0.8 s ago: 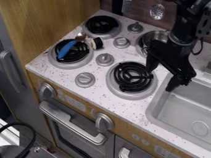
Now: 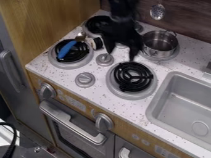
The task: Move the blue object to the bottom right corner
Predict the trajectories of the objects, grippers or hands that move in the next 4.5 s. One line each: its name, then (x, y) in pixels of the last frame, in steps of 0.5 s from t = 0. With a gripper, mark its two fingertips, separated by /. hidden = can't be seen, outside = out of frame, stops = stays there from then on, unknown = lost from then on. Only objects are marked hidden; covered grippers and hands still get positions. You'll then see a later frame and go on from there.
blue-handled spoon: (71, 46) (71, 46) (71, 46) (69, 45) (68, 45) (94, 52) (120, 58) (134, 69) (135, 74) (132, 74)
small steel pot: (160, 44) (160, 44) (160, 44) (160, 44) (160, 44) (160, 44) (160, 44) (160, 45) (165, 50) (165, 50)
black robot gripper: (109, 53)/(132, 60) (79, 39)/(100, 43) (64, 44)/(84, 48) (62, 47)/(77, 50) (59, 49)/(71, 52) (85, 56)/(96, 59) (111, 62)/(122, 65) (125, 71)/(138, 76) (126, 77)/(138, 81) (123, 77)/(135, 81)

